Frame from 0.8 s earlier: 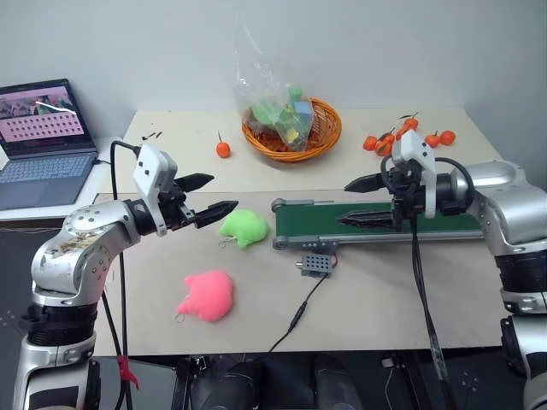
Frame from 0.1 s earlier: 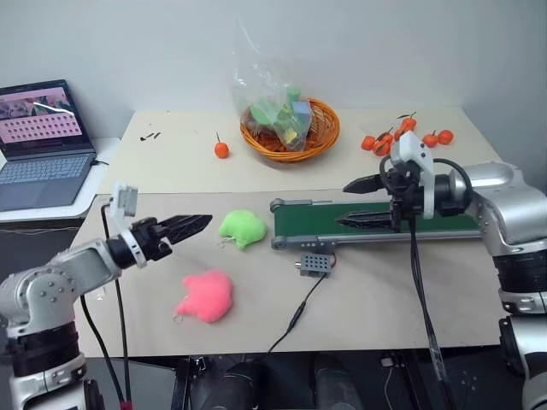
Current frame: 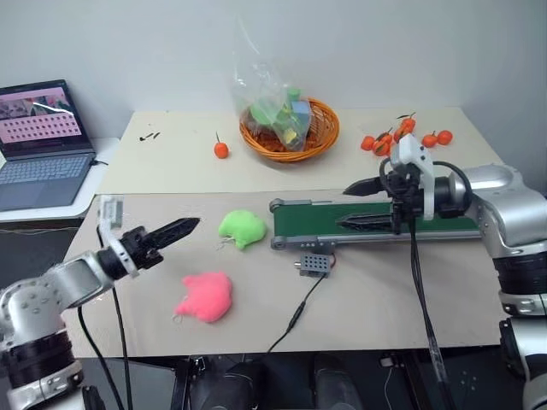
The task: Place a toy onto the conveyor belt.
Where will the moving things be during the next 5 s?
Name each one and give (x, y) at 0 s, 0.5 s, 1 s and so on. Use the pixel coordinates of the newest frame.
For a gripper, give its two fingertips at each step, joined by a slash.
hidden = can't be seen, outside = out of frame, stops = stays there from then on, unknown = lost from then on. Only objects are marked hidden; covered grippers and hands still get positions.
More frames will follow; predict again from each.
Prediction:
pink plush toy: (206, 296) (206, 296) (207, 297) (203, 285) (199, 228) (229, 205) (264, 204) (287, 210) (309, 217) (344, 214) (382, 210)
left gripper: (197, 223)/(201, 219) (176, 283)/(181, 265) (193, 293)/(198, 283) (199, 288)/(203, 283) (190, 230)/(197, 233) (223, 203)/(223, 215) (261, 199)/(253, 216) (276, 200)/(267, 222) (292, 201)/(280, 229) (266, 194)/(265, 222) (234, 186)/(252, 209)
right gripper: (342, 193)/(335, 222) (344, 202)/(337, 231) (348, 202)/(339, 231) (350, 201)/(341, 230) (350, 199)/(341, 228) (350, 198)/(341, 227) (352, 199)/(342, 227) (359, 200)/(348, 230) (366, 202)/(353, 233) (363, 199)/(350, 229) (356, 194)/(346, 223)

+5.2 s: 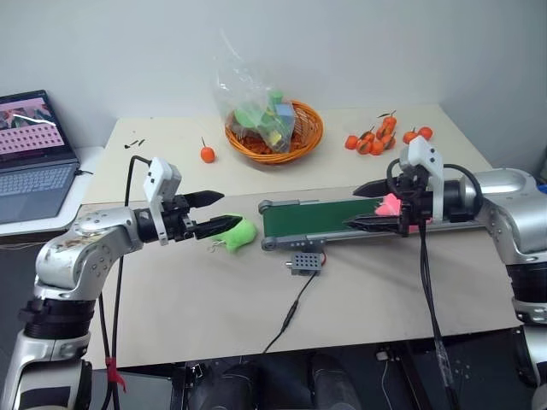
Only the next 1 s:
pink plush toy: (402, 210) (455, 206) hidden
left gripper: (225, 195)/(243, 218) (224, 189)/(244, 211) (228, 186)/(250, 205)

